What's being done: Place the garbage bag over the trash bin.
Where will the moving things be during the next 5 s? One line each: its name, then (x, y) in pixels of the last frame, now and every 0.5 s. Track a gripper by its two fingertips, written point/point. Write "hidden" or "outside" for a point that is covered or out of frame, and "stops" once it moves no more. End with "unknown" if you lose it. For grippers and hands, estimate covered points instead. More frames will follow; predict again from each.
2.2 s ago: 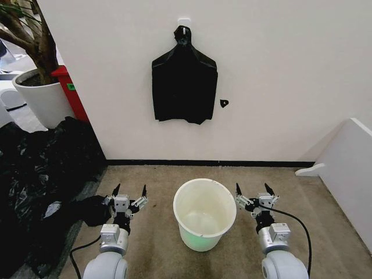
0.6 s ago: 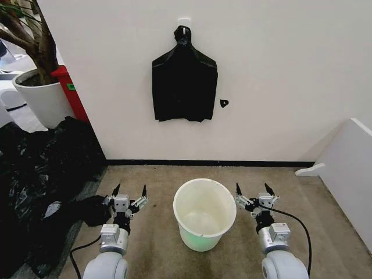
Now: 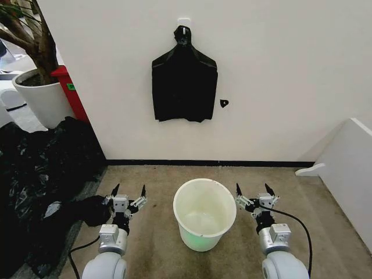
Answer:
robot's left gripper: (119, 186)/(143, 186) (84, 186)/(113, 184) (36, 164)/(77, 166) (37, 168)/(76, 172) (44, 168)/(82, 172) (54, 166)/(90, 171) (51, 170)/(87, 176) (44, 171)/(82, 175) (43, 169)/(80, 173) (41, 169)/(79, 173) (39, 169)/(77, 172)
robot's right gripper: (263, 183)/(239, 184) (265, 184)/(240, 185) (281, 182)/(251, 182) (289, 185)/(258, 182) (275, 177)/(250, 173) (262, 146)/(247, 138) (225, 106)/(222, 87) (194, 66)/(195, 40) (186, 52)/(185, 25) (191, 43)/(190, 18) (188, 44)/(186, 22)

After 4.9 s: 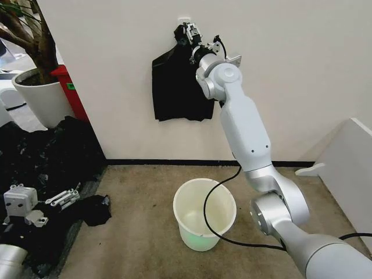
robot's right gripper: (188, 44)/(186, 21) (185, 39)/(183, 28) (184, 35)/(183, 34) (183, 39)/(183, 39) (172, 56)/(172, 56) (174, 56)/(174, 56) (188, 48)/(185, 36) (189, 53)/(184, 28) (192, 51)/(188, 30) (188, 47)/(185, 31) (188, 43)/(186, 34)

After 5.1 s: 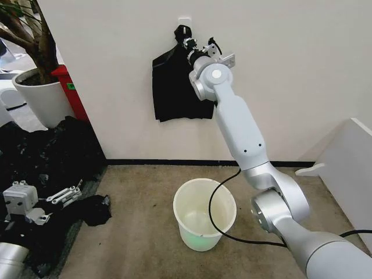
robot's left gripper: (42, 165)/(80, 169) (41, 165)/(79, 169) (41, 164)/(79, 168) (42, 164)/(80, 168) (43, 165)/(80, 169) (44, 165)/(82, 169) (45, 164)/(83, 169) (46, 164)/(84, 168) (48, 164)/(85, 169) (51, 162)/(88, 168) (68, 130)/(102, 138)
robot's right gripper: (187, 43)/(185, 36) (186, 41)/(186, 40) (177, 54)/(177, 53) (175, 61)/(175, 61) (183, 74)/(183, 74) (187, 90)/(187, 90) (190, 105)/(190, 105) (192, 117)/(192, 117) (193, 132)/(193, 132) (194, 133)/(194, 133) (190, 119)/(190, 119)

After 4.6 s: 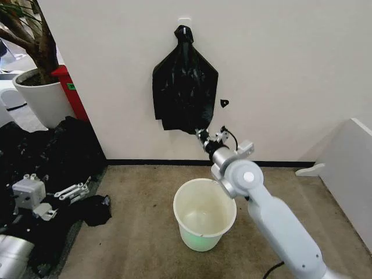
robot's left gripper: (54, 159)/(90, 166) (73, 123)/(105, 132) (73, 99)/(103, 107) (70, 90)/(99, 101) (68, 115)/(95, 124) (108, 96)/(131, 102) (137, 76)/(161, 82) (155, 70)/(177, 83) (165, 77)/(185, 91) (177, 78)/(196, 91) (183, 83)/(197, 92)
robot's right gripper: (194, 126)/(194, 126) (190, 120)/(190, 120) (177, 122)/(176, 122) (173, 120)/(173, 120) (175, 118)/(175, 118) (182, 118)/(182, 118) (186, 119)/(186, 119) (188, 118)/(188, 118) (188, 118)/(188, 118) (191, 118)/(191, 118) (193, 118)/(193, 117)

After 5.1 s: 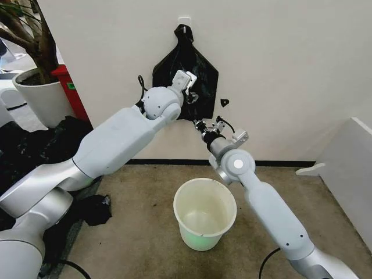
black garbage bag: (185, 83) (186, 84) (186, 84) (184, 83) (184, 83) (183, 83) (183, 83) (181, 83) (180, 82) (180, 83) (182, 94)
robot's left gripper: (184, 84)/(195, 92) (186, 86)/(187, 87) (180, 72)/(181, 72) (173, 65)/(173, 65) (172, 65)/(172, 65) (171, 66)/(171, 66) (171, 64)/(171, 64) (168, 62)/(168, 62) (156, 58)/(156, 58) (145, 71)/(145, 71) (141, 89)/(141, 89)
robot's right gripper: (194, 117)/(194, 117) (197, 117)/(197, 117) (199, 118)/(199, 118) (206, 116)/(201, 114) (229, 85)/(212, 81) (214, 71)/(193, 74) (206, 74)/(191, 75) (204, 72)/(199, 73) (211, 70)/(211, 70) (216, 84)/(216, 84) (218, 98)/(218, 98)

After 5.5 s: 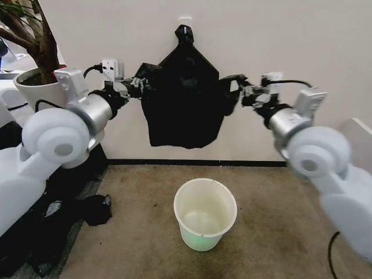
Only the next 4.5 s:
black garbage bag: (186, 106) (201, 131) (212, 159) (206, 181) (203, 201) (201, 207) (201, 207) (202, 207) (201, 213) (200, 220)
robot's left gripper: (148, 74)/(148, 74) (184, 87)/(184, 87) (194, 118)/(194, 118) (178, 152)/(178, 152) (165, 177)/(165, 177) (161, 187)/(161, 187) (155, 170)/(155, 170) (160, 180)/(160, 180) (160, 192)/(160, 192) (151, 207)/(151, 207)
robot's right gripper: (241, 78)/(241, 78) (259, 100)/(259, 100) (260, 124)/(260, 124) (253, 149)/(253, 149) (248, 169)/(248, 169) (255, 192)/(255, 192) (259, 178)/(259, 178) (250, 190)/(250, 190) (249, 212)/(249, 212) (251, 222)/(251, 222)

